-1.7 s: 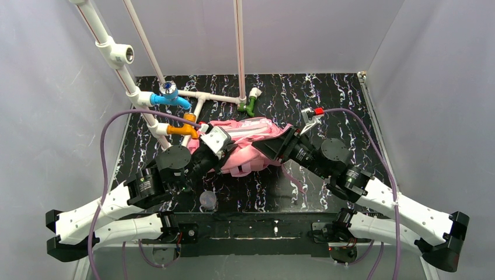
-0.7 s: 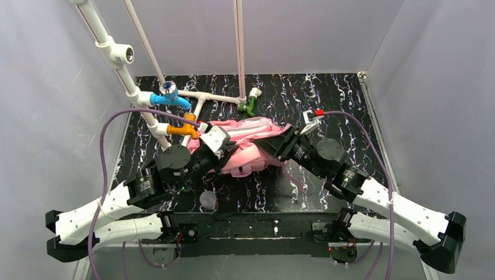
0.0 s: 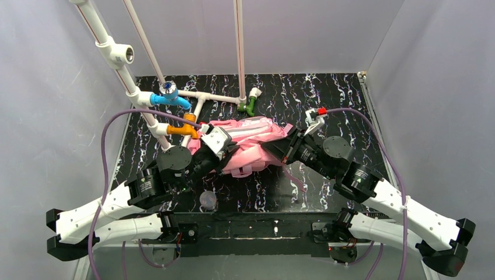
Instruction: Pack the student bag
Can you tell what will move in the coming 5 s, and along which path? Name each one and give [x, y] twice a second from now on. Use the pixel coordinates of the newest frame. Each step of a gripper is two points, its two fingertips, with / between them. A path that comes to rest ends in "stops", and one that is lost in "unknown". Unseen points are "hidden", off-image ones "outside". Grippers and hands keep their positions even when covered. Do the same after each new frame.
pink backpack: [241, 146] [242, 146] [242, 145] [246, 158] [247, 164] [257, 160] [282, 140] [282, 134] stops
green plastic faucet: [249, 105] [249, 105] [249, 105] [249, 105] [249, 105] [250, 101] [254, 90] stops
robot's left gripper: [237, 142]/[237, 142] [225, 135]/[225, 135] [233, 142]/[233, 142] [263, 174]/[269, 187] [251, 163]/[264, 184] [256, 177]/[269, 187] [249, 152]/[266, 160] [244, 152]/[261, 160] [246, 156]/[263, 162] stops
robot's right gripper: [264, 143]/[264, 143] [289, 151]/[290, 151] [291, 145]/[291, 145] [294, 134]/[319, 135] [265, 148]/[284, 144] [295, 139]/[297, 140] [310, 139]/[330, 143] [293, 154]/[306, 144] [293, 156]/[298, 146] [290, 172]/[297, 157] [288, 167]/[288, 167]

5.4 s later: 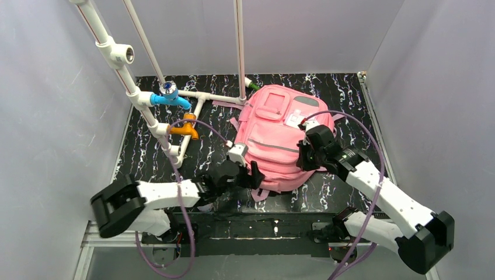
pink backpack: [284, 138] [300, 147] [297, 154] [293, 157] [296, 156] [305, 156] [304, 159] [301, 157] [297, 152] stops
robot's left gripper: [250, 171]/[263, 175] [290, 181]/[300, 186] [260, 171]/[275, 181] [231, 181]/[246, 172] [255, 178]/[256, 178] [262, 177]/[262, 177] [260, 179]/[261, 179] [258, 175]/[259, 175] stops
robot's right gripper: [298, 164]/[298, 164] [309, 177]/[310, 177] [278, 187]/[278, 187] [278, 184]/[278, 185] [279, 184]/[279, 184] [274, 186]/[274, 186] [256, 173]/[256, 173] [252, 155]/[252, 156] [248, 142]/[249, 144] [250, 143]/[252, 144] [249, 138]/[250, 138]

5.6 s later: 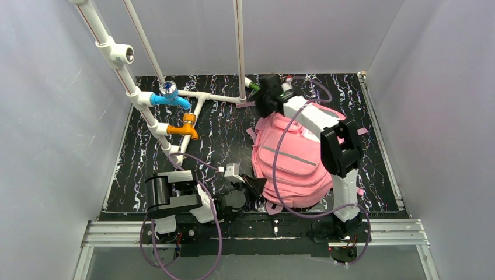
pink backpack: [299, 155] [298, 156] [298, 157] [298, 157] [298, 157] [298, 157] [298, 157] [297, 158] [294, 164] stops
small clear plastic jar: hidden hidden [206, 204] [206, 204] hidden hidden hidden [244, 188] hidden hidden hidden
robot's left gripper: [265, 179]/[266, 179] [263, 175]/[263, 175] [248, 180]/[261, 182] [211, 192]/[226, 192] [192, 198]/[212, 192] [190, 204]/[212, 196] [197, 205]/[210, 201] [255, 173]/[264, 169] [272, 164]/[281, 160] [277, 160]/[297, 155] [257, 168]/[279, 172]
robot's right gripper: [251, 100]/[258, 111] [277, 135]/[299, 127] [276, 173]/[293, 153] [279, 178]/[291, 159] [284, 168]/[284, 168] [285, 166]/[285, 166] [287, 162]/[287, 162] [286, 162]/[286, 162] [283, 160]/[283, 160] [293, 151]/[293, 151] [294, 142]/[294, 142]

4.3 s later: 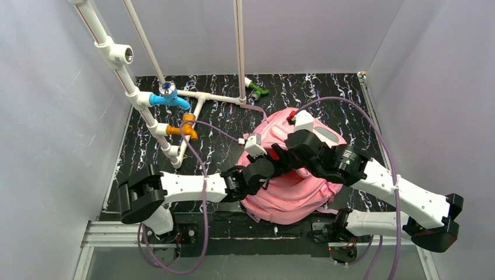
blue glue stick with grey cap: hidden hidden hidden hidden [214, 185] [236, 174] [258, 162] [276, 154] hidden hidden hidden
robot's left gripper: [279, 162]/[296, 156] [271, 164]/[292, 162] [217, 177]/[238, 182] [169, 188]/[193, 181] [172, 188]/[188, 178] [184, 184]/[189, 182] [231, 173]/[234, 171] [266, 155]/[271, 155] [267, 146]/[289, 151] [239, 158]/[261, 165] [235, 177]/[246, 177]
robot's right gripper: [289, 153]/[290, 153] [294, 145]/[294, 145] [294, 142]/[295, 142] [293, 144]/[293, 144] [292, 145]/[292, 145] [292, 146]/[292, 146] [289, 148]/[290, 148] [288, 149]/[288, 149] [288, 148]/[288, 148] [270, 175]/[281, 167] [255, 145]/[266, 142]

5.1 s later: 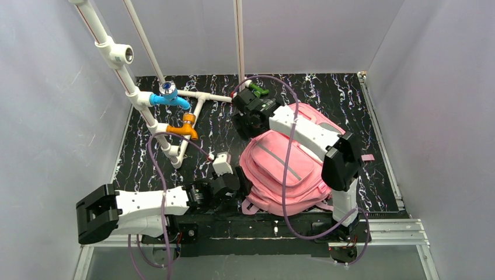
pink backpack: [294, 159] [298, 159] [298, 159] [297, 159] [300, 160] [306, 163] [305, 163] [296, 162] [288, 159] [286, 157] [286, 155]
robot's left gripper: [237, 185]/[250, 183] [248, 184]/[252, 184] [250, 184]/[252, 183] [249, 184]/[251, 183] [247, 175]/[247, 175] [244, 180]/[259, 175] [265, 189]/[269, 187] [244, 175]/[244, 175] [241, 175]/[241, 175] [239, 175]/[239, 175] [231, 176]/[246, 172]
robot's right gripper: [245, 140]/[260, 133] [252, 148]/[261, 141] [251, 150]/[251, 150] [250, 170]/[250, 170] [270, 180]/[270, 180] [290, 190]/[290, 190] [280, 186]/[280, 186] [294, 200]/[293, 199] [300, 195]/[299, 194] [300, 195]/[294, 169] [283, 156]/[304, 142]

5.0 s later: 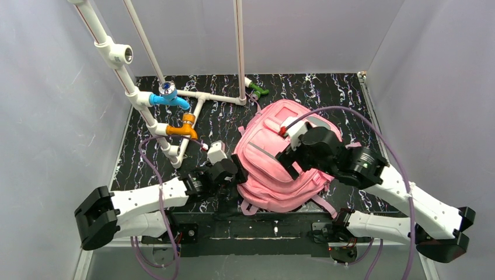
pink backpack: [286, 155] [286, 155] [286, 155] [286, 154] [287, 153] [283, 152] [274, 135] [272, 117] [269, 109] stops
robot's left gripper: [232, 176]/[246, 172] [216, 174]/[229, 174] [197, 169]/[208, 176] [183, 169]/[195, 176] [177, 170]/[189, 176] [175, 168]/[187, 174] [191, 164]/[203, 170] [199, 162]/[212, 169] [196, 160]/[208, 168] [177, 144]/[191, 162] [149, 117]/[172, 139]
robot's right gripper: [283, 164]/[301, 144] [276, 159]/[299, 149] [255, 205]/[265, 186] [236, 214]/[243, 197] [248, 201]/[252, 192] [248, 170]/[249, 169] [271, 71]/[273, 70] [274, 45]/[276, 44] [276, 58]/[280, 55] [254, 71]/[279, 57] [281, 62]/[311, 54]

